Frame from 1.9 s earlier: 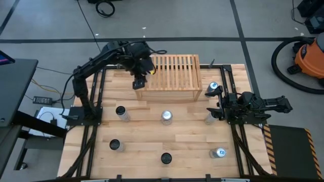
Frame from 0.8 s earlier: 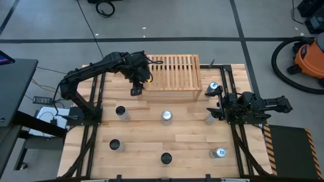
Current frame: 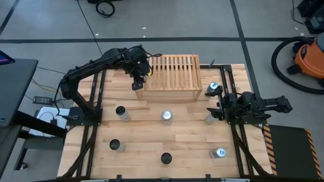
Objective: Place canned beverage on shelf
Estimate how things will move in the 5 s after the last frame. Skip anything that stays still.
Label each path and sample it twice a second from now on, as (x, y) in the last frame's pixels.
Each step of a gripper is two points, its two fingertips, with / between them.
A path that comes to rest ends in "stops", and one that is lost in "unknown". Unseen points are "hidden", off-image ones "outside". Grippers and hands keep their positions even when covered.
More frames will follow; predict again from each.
silver Diet Coke can: (145, 71) (145, 66) (146, 64) stops
robot's left gripper: (144, 76)/(145, 82) (143, 73)/(144, 79) (143, 72)/(144, 78) (139, 69)/(140, 75) (138, 73)/(139, 80) (133, 78)/(134, 84) (135, 76)/(136, 83) stops
robot's right gripper: (206, 108)/(204, 94) (206, 108)/(204, 94) (206, 108)/(204, 94) (206, 108)/(204, 94) (207, 111)/(204, 97) (208, 108)/(207, 93) (212, 103)/(208, 91) (220, 99)/(213, 88) (220, 99)/(213, 88) (222, 94)/(215, 84) (226, 93)/(217, 83)

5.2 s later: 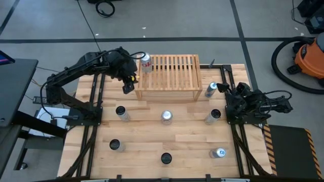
slim blue can: (211, 89) (211, 89) (211, 89) (211, 89) (211, 89) (211, 89) (211, 89) (212, 86) (212, 77) (207, 64) (193, 53)
robot's right gripper: (224, 93)/(216, 84) (218, 95)/(215, 83) (211, 86)/(217, 77) (209, 87)/(217, 80) (208, 87)/(218, 82) (207, 88)/(218, 84) (208, 89)/(217, 86) (208, 87)/(214, 84) (211, 77)/(218, 73) (210, 58)/(218, 55) (193, 49)/(200, 44)

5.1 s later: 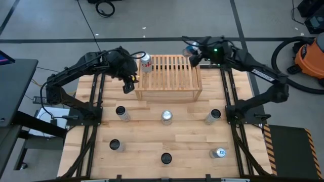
slim blue can: (190, 51) (179, 57) (170, 60) (165, 63) (164, 64) (165, 63) (164, 63) stops
robot's right gripper: (190, 50)/(198, 45) (178, 57)/(184, 51) (168, 61)/(172, 55) (163, 64)/(167, 58) (163, 64)/(168, 57) (164, 63)/(168, 56) (162, 63)/(166, 56) stops

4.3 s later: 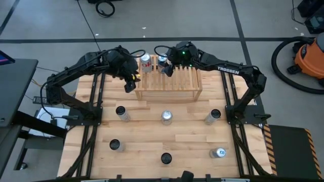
robot's right gripper: (159, 63)/(163, 55) (159, 64)/(164, 55) (159, 63)/(163, 54) (163, 59)/(168, 49) (177, 68)/(181, 58) (194, 86)/(198, 77) (206, 98)/(212, 90) (210, 109)/(218, 101) (212, 117)/(221, 110) (212, 118)/(220, 111) (211, 120)/(219, 114)

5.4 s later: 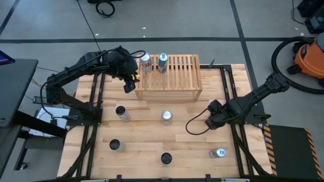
clear bottle with black lid: (213, 117) (206, 110) (198, 86) (193, 69) (187, 64) (182, 63) (180, 62) stops
robot's right gripper: (212, 120)/(218, 115) (207, 112)/(214, 106) (202, 88)/(208, 83) (197, 67)/(203, 63) (188, 68)/(195, 64) (185, 62)/(191, 57) (182, 62)/(188, 57) stops

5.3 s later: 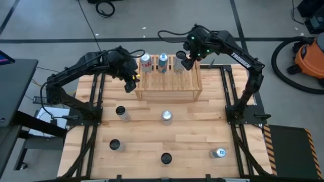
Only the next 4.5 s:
robot's right gripper: (182, 65)/(189, 58) (178, 58)/(184, 51) (178, 57)/(185, 49) (176, 56)/(183, 50) (177, 58)/(184, 51) (177, 58)/(184, 51) (186, 59)/(194, 53) (186, 65)/(188, 63) (186, 62)/(186, 62) (185, 69)/(185, 69)

